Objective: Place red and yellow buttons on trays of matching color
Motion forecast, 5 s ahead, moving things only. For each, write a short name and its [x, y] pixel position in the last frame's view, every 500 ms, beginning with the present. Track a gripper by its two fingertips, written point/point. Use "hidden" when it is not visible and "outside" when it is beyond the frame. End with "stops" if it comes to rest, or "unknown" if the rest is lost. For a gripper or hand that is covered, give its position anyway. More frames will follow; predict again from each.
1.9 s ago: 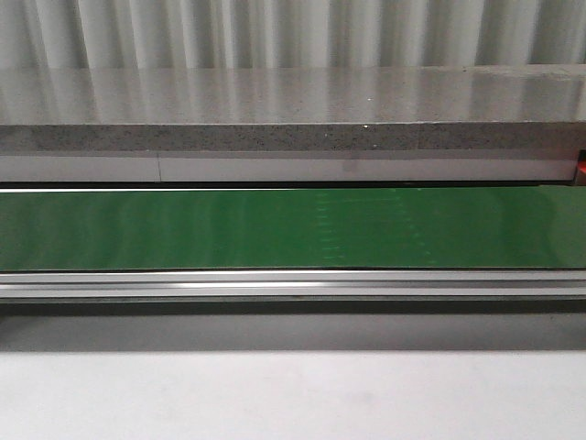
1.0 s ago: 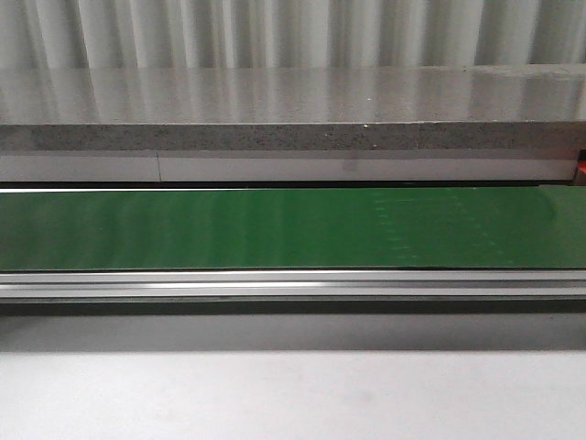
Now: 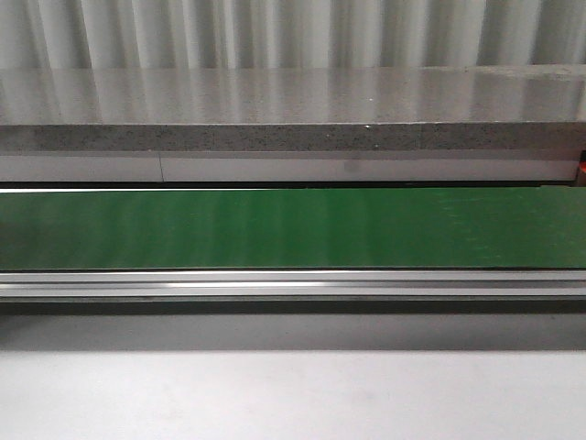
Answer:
red mushroom push button: hidden [3, 194] [31, 192] [59, 190] [98, 189] [137, 189] [173, 189] [208, 188] [243, 188] [280, 188] [318, 187]

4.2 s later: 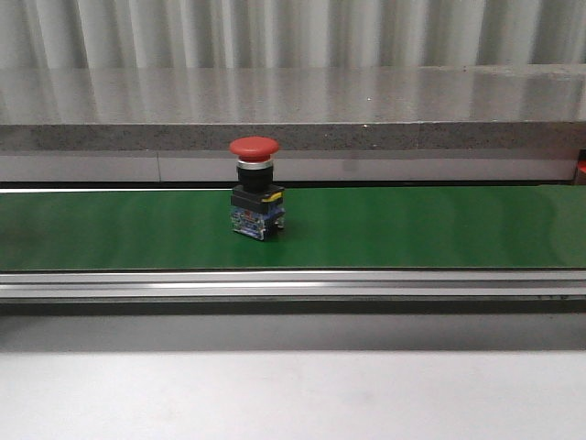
red mushroom push button: [256, 188] [295, 188] [334, 187] [372, 187] [411, 187] [448, 186] [486, 186] [524, 185] [557, 185] [580, 187] [584, 159]
yellow mushroom push button: hidden hidden hidden hidden [10, 197] [37, 194] [73, 193] [109, 193] [147, 193] [183, 192] [219, 192]
black robot gripper: outside outside outside outside outside outside outside outside outside [580, 150]/[584, 149] [584, 137]/[584, 136]

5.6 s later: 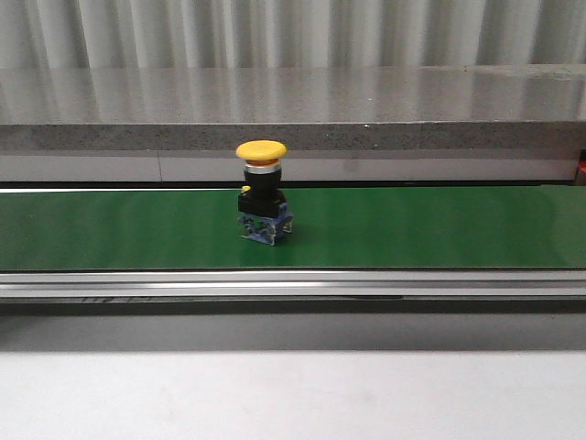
yellow mushroom push button: [264, 192] [299, 192] [338, 192] [375, 191] [413, 191] [451, 190] [490, 190] [532, 183] [568, 170] hidden hidden
black robot gripper: outside outside outside outside outside outside [513, 176]/[570, 173] [487, 174]/[559, 171] [526, 166]/[584, 165] outside outside

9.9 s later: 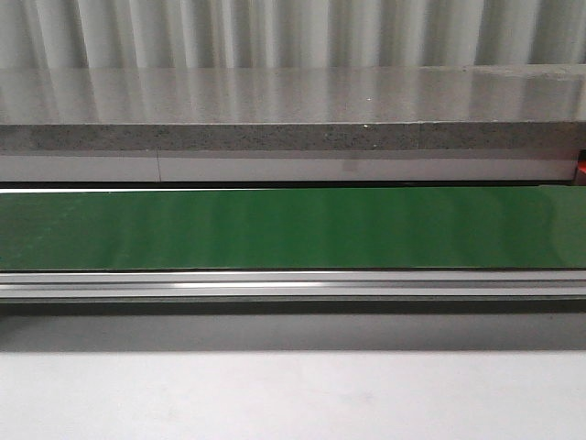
red mushroom push button: hidden hidden hidden hidden hidden hidden hidden hidden [1, 207] [8, 194] [29, 187]

